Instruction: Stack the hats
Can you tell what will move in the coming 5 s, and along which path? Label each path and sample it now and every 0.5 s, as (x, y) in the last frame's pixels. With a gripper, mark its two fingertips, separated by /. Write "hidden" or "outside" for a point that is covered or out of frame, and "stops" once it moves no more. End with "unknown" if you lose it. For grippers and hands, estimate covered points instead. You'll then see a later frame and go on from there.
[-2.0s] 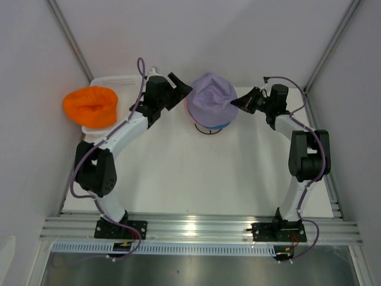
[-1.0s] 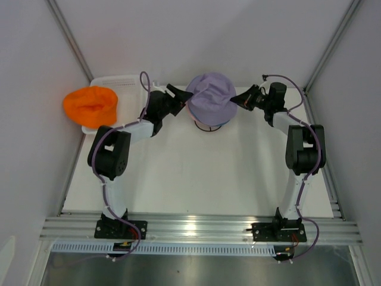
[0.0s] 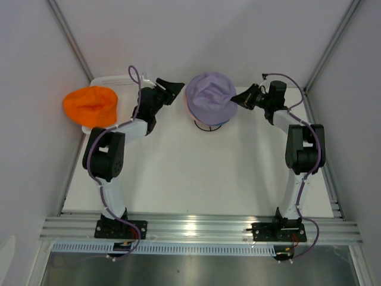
robot's left gripper: (179, 90)/(183, 84) (183, 100)/(187, 93) (186, 99)/(189, 94) (189, 97)/(191, 94) (190, 97)/(190, 97) (184, 106)/(184, 106) (176, 101)/(180, 97) (135, 80)/(152, 68) (136, 92)/(151, 87) (183, 92)/(192, 87) (186, 94)/(194, 87)
robot's right gripper: (231, 99)/(231, 99) (231, 99)/(231, 99) (231, 99)/(231, 99) (231, 99)/(231, 99) (231, 100)/(231, 100) (229, 104)/(229, 104) (228, 100)/(238, 108) (254, 76)/(271, 82) (232, 78)/(250, 79) (229, 85)/(247, 85) (231, 87)/(249, 87)

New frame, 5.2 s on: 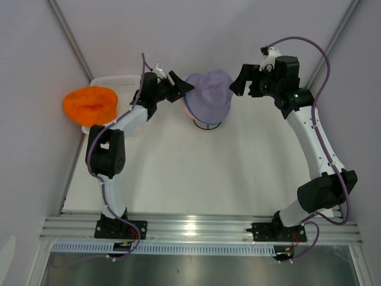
orange bucket hat: (90, 107) (90, 107) (90, 107) (90, 107) (90, 107) (90, 107) (90, 107) (90, 106) (94, 105) (121, 86) (159, 66)
robot's left gripper: (186, 93)/(194, 87) (191, 91)/(191, 91) (189, 95)/(189, 95) (188, 100)/(189, 99) (152, 84)/(164, 74) (78, 107)/(95, 93) (91, 107)/(108, 98) (108, 97)/(122, 95) (112, 98)/(112, 98) (114, 57)/(114, 57) (167, 58)/(167, 58)
robot's right gripper: (231, 87)/(249, 87) (231, 87)/(250, 86) (231, 89)/(249, 88) (230, 89)/(249, 88) (231, 88)/(249, 88) (228, 99)/(246, 97) (220, 105)/(237, 104) (224, 104)/(243, 104) (229, 102)/(248, 102) (231, 88)/(249, 90) (237, 68)/(249, 73)

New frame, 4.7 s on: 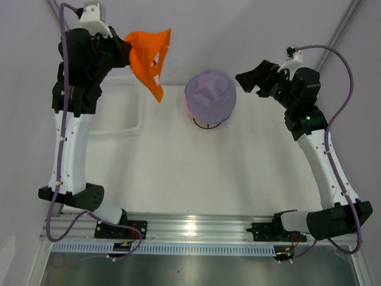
orange bucket hat: (148, 61) (168, 72) (189, 82) (195, 85) (203, 82) (213, 88) (219, 94) stops
robot's left gripper: (131, 45)/(131, 45) (182, 66)/(182, 66) (192, 64)/(192, 64) (196, 63)/(196, 63) (196, 65)/(202, 66) (177, 72)/(198, 70) (175, 89)/(188, 81) (184, 94)/(194, 86) (192, 91)/(200, 85) (198, 89)/(201, 87) (197, 83)/(197, 83)
robot's right gripper: (237, 76)/(254, 79) (234, 62)/(241, 69) (216, 73)/(221, 85) (211, 73)/(215, 82) (216, 63)/(216, 63) (231, 79)/(231, 79) (237, 88)/(237, 88) (239, 95)/(239, 95) stops

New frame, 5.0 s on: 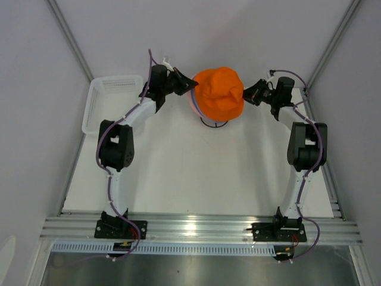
purple bucket hat: (216, 95) (211, 94) (211, 94) stops
orange bucket hat: (218, 94) (214, 94) (214, 93) (213, 93) stops
robot's left gripper: (196, 84)/(196, 84) (192, 89)/(192, 89) (191, 90)/(191, 90) (190, 90)/(190, 90) (191, 90)/(191, 90) (191, 91)/(191, 91) (189, 91)/(189, 91) (188, 93)/(189, 93) (166, 75)/(182, 66) (117, 100)/(138, 99) (117, 138)/(139, 137)
robot's right gripper: (238, 94)/(238, 95) (236, 100)/(237, 101) (234, 100)/(236, 105) (243, 92)/(245, 96) (232, 86)/(236, 89) (234, 90)/(236, 92) (232, 92)/(232, 92) (231, 93)/(234, 97) (258, 58)/(272, 62) (269, 90)/(287, 94) (263, 123)/(281, 128)

